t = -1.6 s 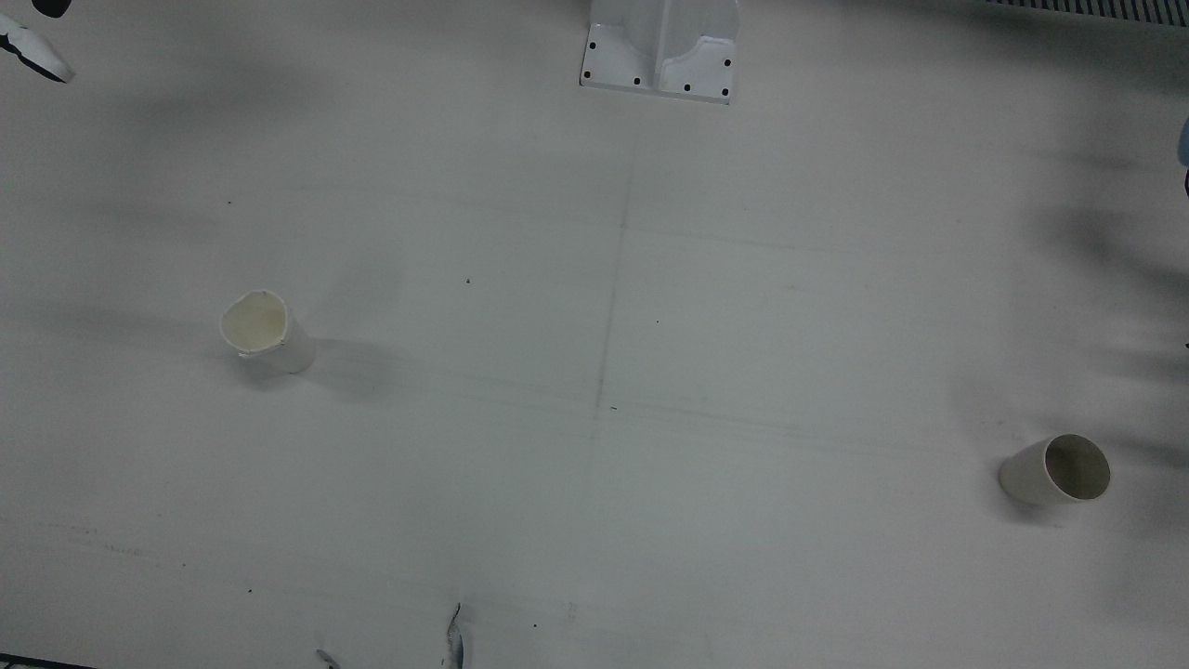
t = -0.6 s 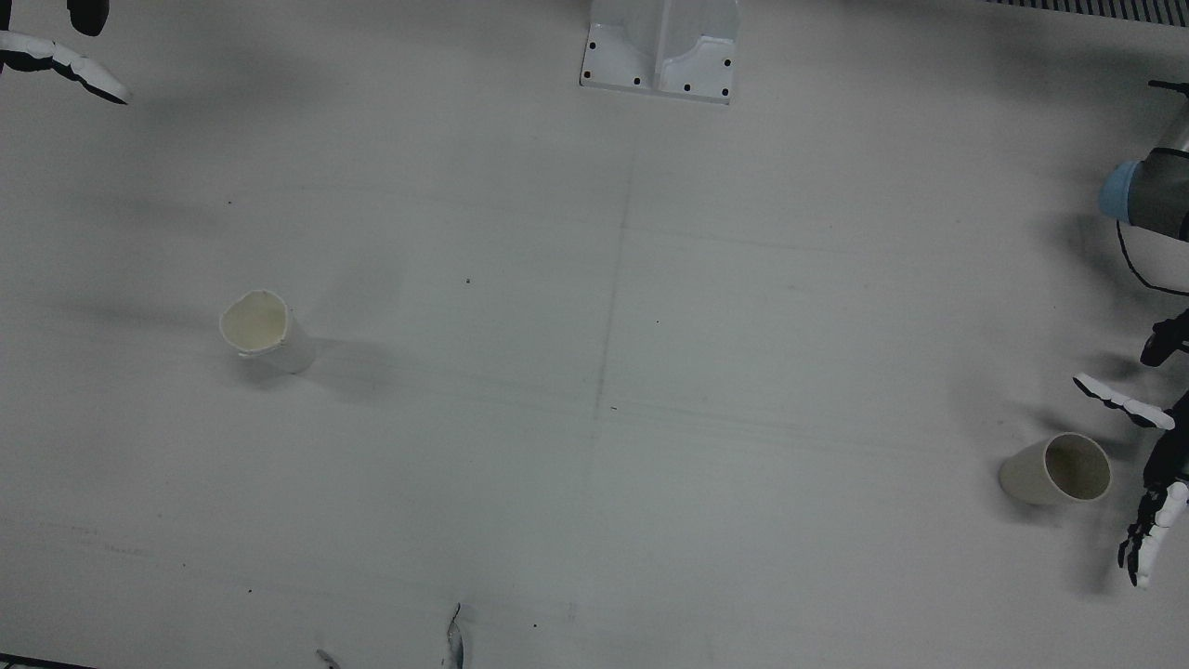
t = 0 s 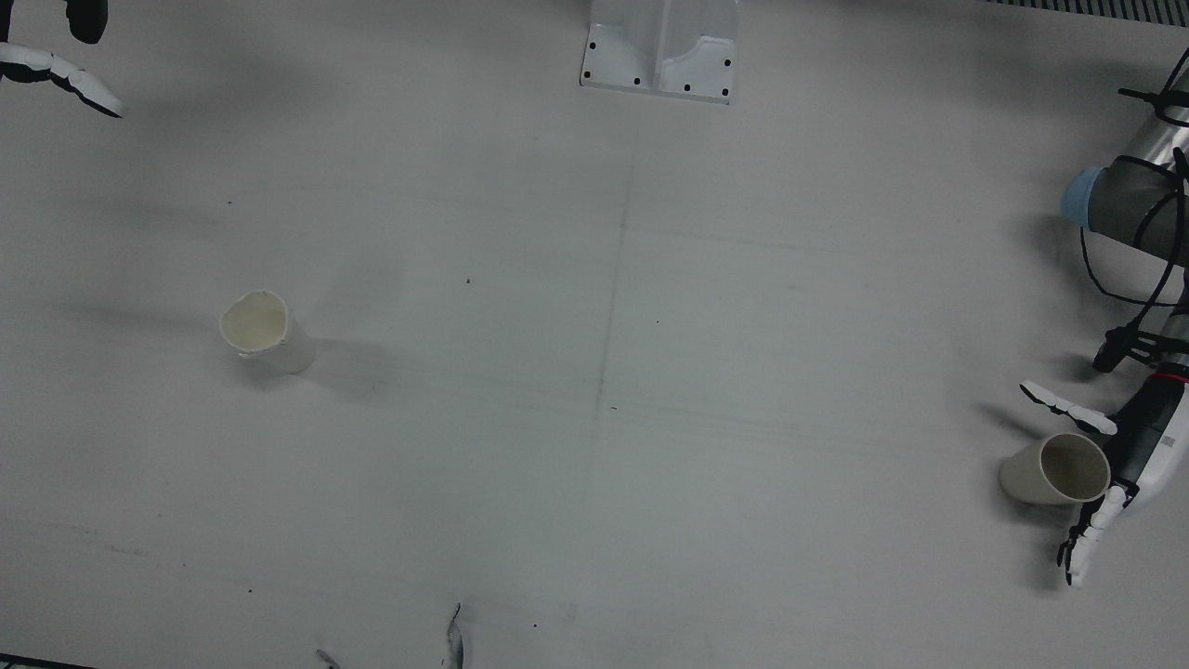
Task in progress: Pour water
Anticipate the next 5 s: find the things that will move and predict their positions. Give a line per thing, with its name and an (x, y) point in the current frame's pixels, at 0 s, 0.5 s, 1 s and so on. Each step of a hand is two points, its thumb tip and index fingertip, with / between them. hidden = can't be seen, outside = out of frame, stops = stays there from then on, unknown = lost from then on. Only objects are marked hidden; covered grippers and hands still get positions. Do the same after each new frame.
beige cup: (1053, 470) (1059, 461) (1064, 452) (1072, 421) (1079, 388) (1060, 380) (1046, 373) (1054, 372) (1063, 370) stops
left robot hand: (123, 113)/(0, 232) (123, 120)/(0, 239) (124, 126)/(0, 246) (128, 135)/(0, 256) (134, 147)/(2, 268) (196, 225)/(51, 353) (251, 290)/(100, 423) (277, 288)/(144, 416) (302, 286)/(188, 410) (309, 298)/(243, 394) (311, 312)/(300, 376)
right robot hand: (1022, 385)/(1070, 580) (1016, 409)/(1045, 529) (1009, 432)/(1021, 479) (1017, 408)/(1022, 440) (1025, 379)/(1025, 403) (1004, 370)/(1005, 393) (988, 362)/(990, 385) (997, 361)/(999, 384) (1005, 359)/(1007, 383) stops

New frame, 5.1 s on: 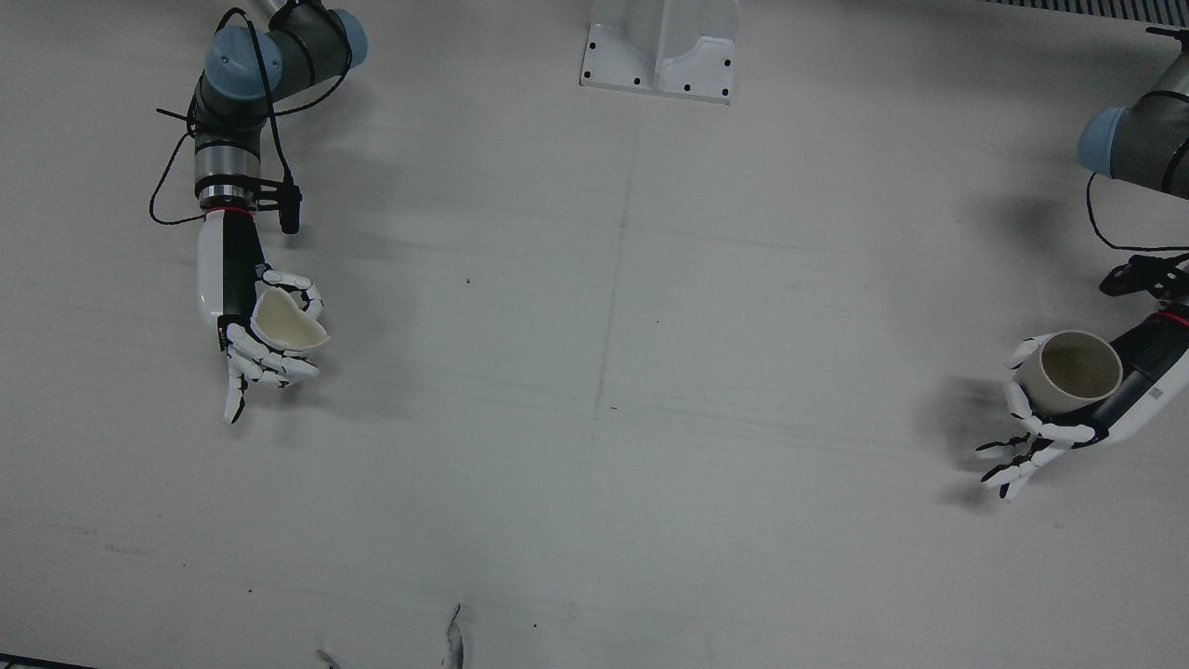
white paper cup: (290, 329) (269, 298) (247, 267) (259, 234) (401, 196) (520, 161) (426, 157) (332, 153) (228, 154) (117, 159) (115, 177)
beige cup: (1068, 374) (912, 326) (756, 278) (627, 237) (606, 225) (595, 219) (678, 275) (760, 331) hidden hidden hidden
left robot hand: (312, 316)/(316, 372) (304, 279)/(305, 327) (296, 242)/(293, 283) (317, 206)/(315, 243) (453, 177)/(466, 223) (567, 150)/(591, 205) (474, 148)/(478, 211) (381, 146)/(366, 217) (276, 145)/(238, 221) (158, 145)/(94, 223) (155, 161)/(86, 241)
right robot hand: (1013, 362)/(1011, 387) (890, 317)/(861, 339) (768, 272)/(711, 292) (666, 233)/(587, 254) (643, 217)/(567, 251) (628, 208)/(558, 254) (684, 265)/(636, 301) (739, 321)/(714, 348) outside outside outside

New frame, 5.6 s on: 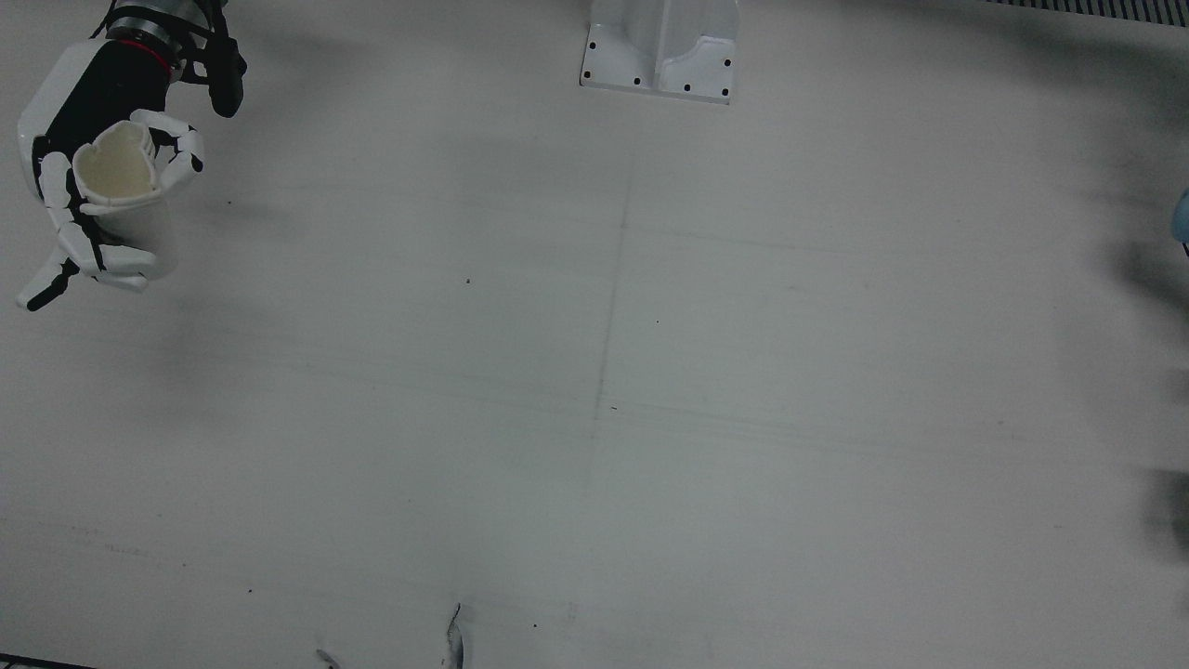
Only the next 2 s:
white paper cup: (126, 199) (128, 198) (131, 197) (127, 206) (115, 225)
left robot hand: (165, 182)/(95, 266) (168, 181)/(98, 266) (170, 181)/(101, 266) (165, 189)/(99, 274) (152, 210)/(91, 294)

